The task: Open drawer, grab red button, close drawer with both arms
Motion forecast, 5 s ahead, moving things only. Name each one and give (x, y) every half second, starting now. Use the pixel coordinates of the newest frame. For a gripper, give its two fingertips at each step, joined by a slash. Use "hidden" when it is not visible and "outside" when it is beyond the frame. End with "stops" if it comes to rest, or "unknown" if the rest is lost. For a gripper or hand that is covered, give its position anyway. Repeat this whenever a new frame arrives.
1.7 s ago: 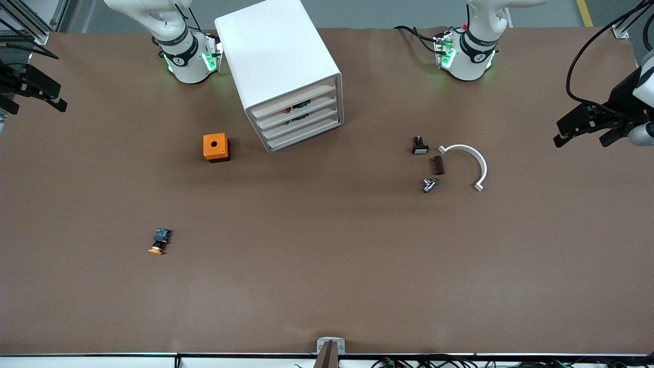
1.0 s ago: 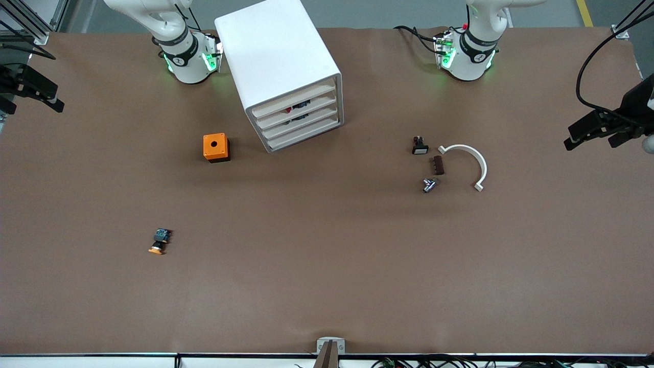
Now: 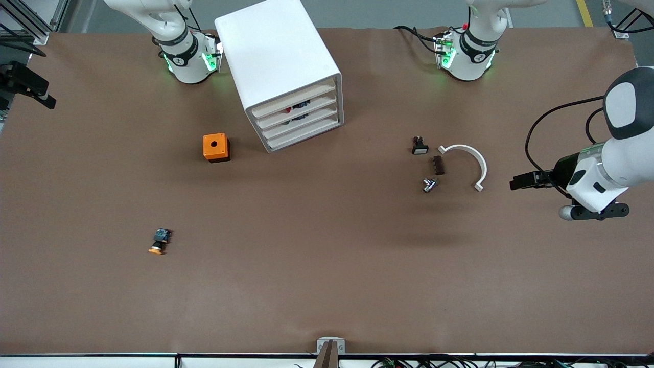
robot's left gripper: (512, 186)/(544, 184) (512, 190)/(543, 187) (496, 188)/(528, 187) (490, 192)/(520, 186) (442, 201)/(468, 185) (392, 186)/(407, 159) (362, 166)/(369, 138) (344, 144)/(348, 124) (331, 132)/(332, 119) (321, 117)/(321, 107) (322, 98)/(321, 92)
robot's right gripper: (10, 107)/(54, 105) (28, 105)/(71, 105) (28, 104)/(72, 105) (25, 107)/(70, 108) (28, 112)/(72, 113) (59, 145)/(97, 146) (80, 147)/(116, 153) (95, 145)/(129, 153) (106, 142)/(140, 153) (121, 138)/(154, 152) (137, 134)/(168, 150)

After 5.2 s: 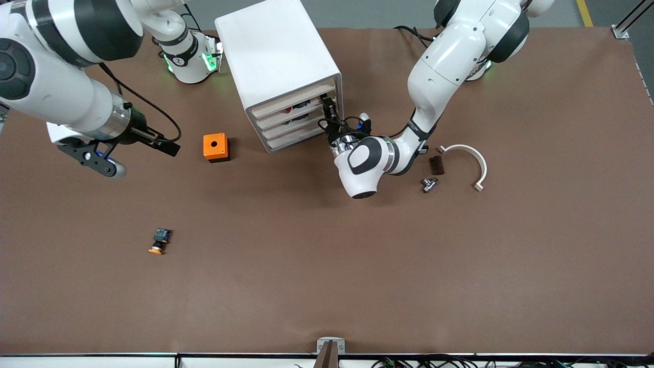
red push button: (297, 106) (303, 116) (310, 129) (318, 146) (321, 152) (321, 152) (321, 152) (321, 152) (320, 152) (307, 161) (255, 199)
white drawer: (284, 86) (289, 95) (296, 108) (304, 126) (307, 132) stops
robot's left gripper: (322, 96)/(321, 93) (325, 102)/(325, 100) (336, 128)/(336, 126) (346, 145)/(346, 140) (345, 169)/(352, 148) (365, 195)/(380, 169) (378, 217)/(396, 194) (368, 229)/(388, 209) (370, 227)/(392, 208) (363, 223)/(386, 204) (338, 202)/(361, 185)
robot's right gripper: (144, 132)/(176, 150) (150, 135)/(181, 153) (157, 137)/(185, 158) (222, 131)/(243, 156) (273, 130)/(291, 154) (303, 133)/(321, 156) (315, 130)/(331, 153) (314, 133)/(330, 155) (319, 144)/(327, 155) (298, 153)/(309, 162) (244, 193)/(258, 199)

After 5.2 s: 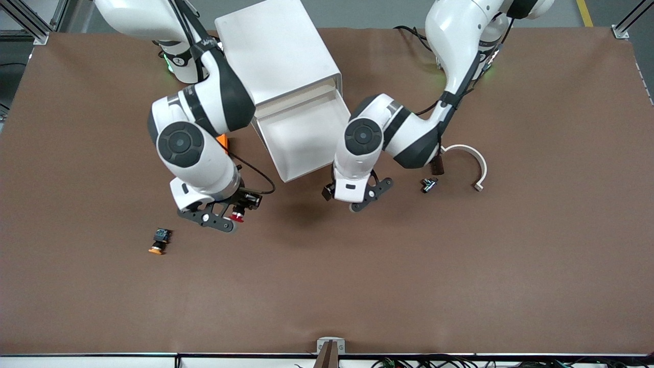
red push button: (238, 212) (213, 235) (196, 245) stops
white drawer: (307, 132) (307, 132) (298, 115) (290, 97) (285, 87) stops
robot's left gripper: (332, 193)/(355, 176) (323, 177)/(346, 161) (310, 162)/(333, 146) (298, 145)/(320, 129) (288, 132)/(309, 115) (286, 132)/(307, 115) (294, 149)/(315, 130) (333, 187)/(356, 166) (413, 164)/(442, 147) (479, 163)/(511, 148) (520, 150)/(554, 141)
robot's right gripper: (236, 202)/(250, 207) (210, 227)/(223, 230) (193, 238)/(205, 242) (183, 240)/(195, 243) (175, 240)/(201, 243) (147, 222)/(178, 224) (75, 172)/(111, 174) (32, 156)/(73, 160) (25, 144)/(65, 148) (2, 119)/(44, 121) (5, 106)/(49, 106)

